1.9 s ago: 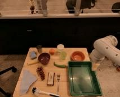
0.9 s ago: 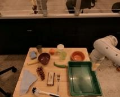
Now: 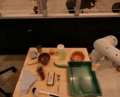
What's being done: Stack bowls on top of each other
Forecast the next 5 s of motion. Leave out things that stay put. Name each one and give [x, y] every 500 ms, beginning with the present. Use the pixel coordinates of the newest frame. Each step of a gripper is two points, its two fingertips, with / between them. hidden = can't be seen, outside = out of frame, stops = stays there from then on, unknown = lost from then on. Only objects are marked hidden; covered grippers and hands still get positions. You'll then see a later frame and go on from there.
robot's right gripper: [93, 70]/[90, 56] [93, 70]/[90, 56] [91, 70]/[86, 56] [85, 71]/[78, 58] [79, 72]/[70, 59] [73, 73]/[63, 61] [73, 73]/[63, 61] [71, 71]/[62, 61] [63, 67]/[53, 58] [61, 66]/[51, 58] [56, 65]/[46, 59]

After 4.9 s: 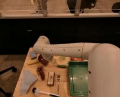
robot's right gripper: [57, 66]/[47, 59] [54, 65]/[44, 59] [54, 65]/[44, 59] [51, 64]/[41, 58] [49, 64]/[40, 59] [50, 65]/[41, 60] [52, 64]/[43, 59] [53, 65]/[45, 59] [52, 64]/[46, 61] [49, 63]/[49, 62] [49, 62]/[48, 62]

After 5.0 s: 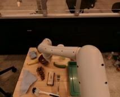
purple bowl: [44, 59] [44, 57] [44, 56] [44, 55] [46, 54] [52, 51] [57, 50] [60, 51] [62, 51] [64, 50] [67, 49]
robot's right gripper: [49, 62]/[48, 62] [48, 60]/[47, 60] [49, 59]/[48, 59] [49, 59]/[48, 59] [51, 57]/[50, 57] [56, 55]/[55, 54] [63, 55]/[62, 54] [66, 55]/[65, 55] [66, 55]/[65, 55] [65, 55]/[65, 54] [70, 54]/[69, 53]

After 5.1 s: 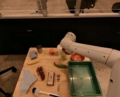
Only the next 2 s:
purple bowl: [68, 49] [74, 49] [76, 51] [77, 52] [77, 54]
robot's right gripper: [71, 54]/[71, 53] [77, 53]/[76, 53] [78, 55]/[78, 55] [79, 57]/[79, 57] [79, 59]/[78, 56]

